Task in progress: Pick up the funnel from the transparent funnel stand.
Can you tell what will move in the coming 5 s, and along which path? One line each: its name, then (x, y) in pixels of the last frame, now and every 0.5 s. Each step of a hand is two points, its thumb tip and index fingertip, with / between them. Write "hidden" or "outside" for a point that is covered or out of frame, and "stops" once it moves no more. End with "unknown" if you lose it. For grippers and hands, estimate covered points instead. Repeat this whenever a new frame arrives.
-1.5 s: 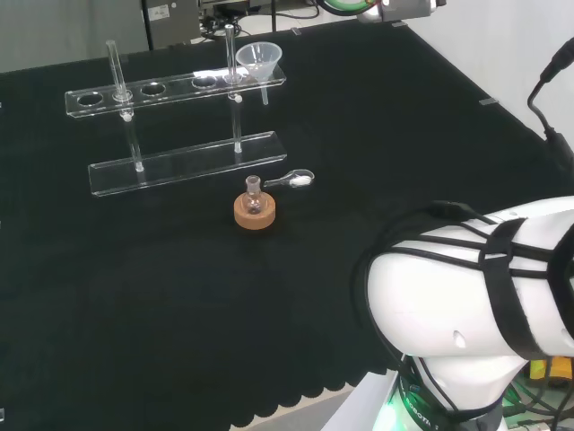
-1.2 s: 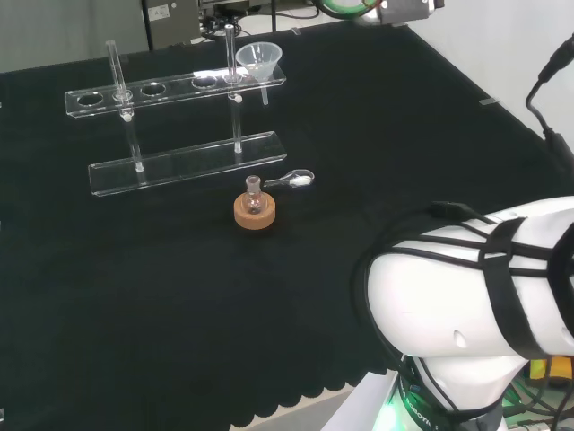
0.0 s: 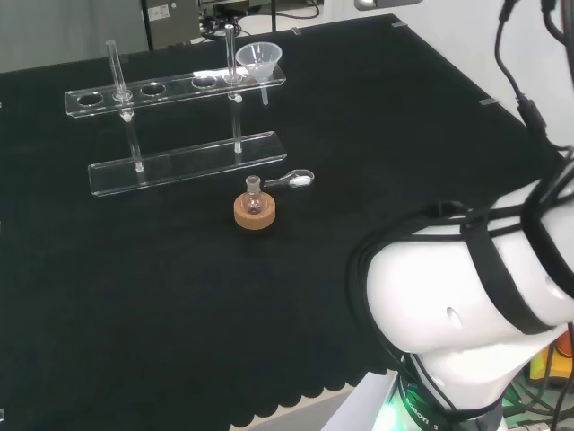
white robot hand: outside outside (266, 14)/(267, 0) (261, 31)/(260, 0) (256, 48)/(252, 3) (253, 59)/(248, 9) (250, 70)/(244, 14) (251, 76)/(243, 21) (252, 80)/(241, 27) (255, 83)/(240, 31) (257, 86)/(240, 34)

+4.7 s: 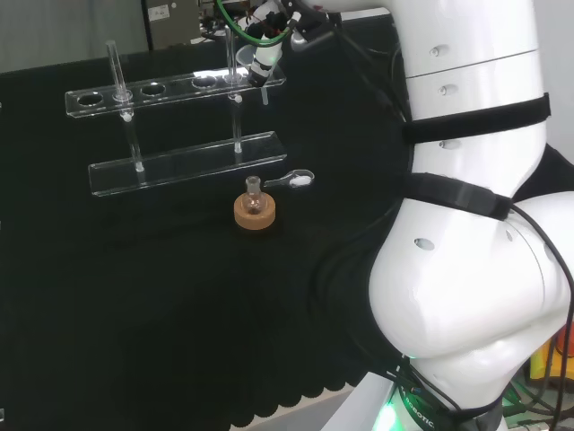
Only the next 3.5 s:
translucent plastic funnel: (260, 66) (260, 66) (260, 66) (260, 64) (260, 52) (266, 40) (271, 29) (274, 22)
white robot hand: (256, 84)/(240, 32) (257, 86)/(241, 36) (257, 84)/(244, 41) (260, 84)/(249, 43) (259, 75)/(250, 35) (266, 62)/(256, 23) (273, 49)/(261, 12) (277, 40)/(265, 4)

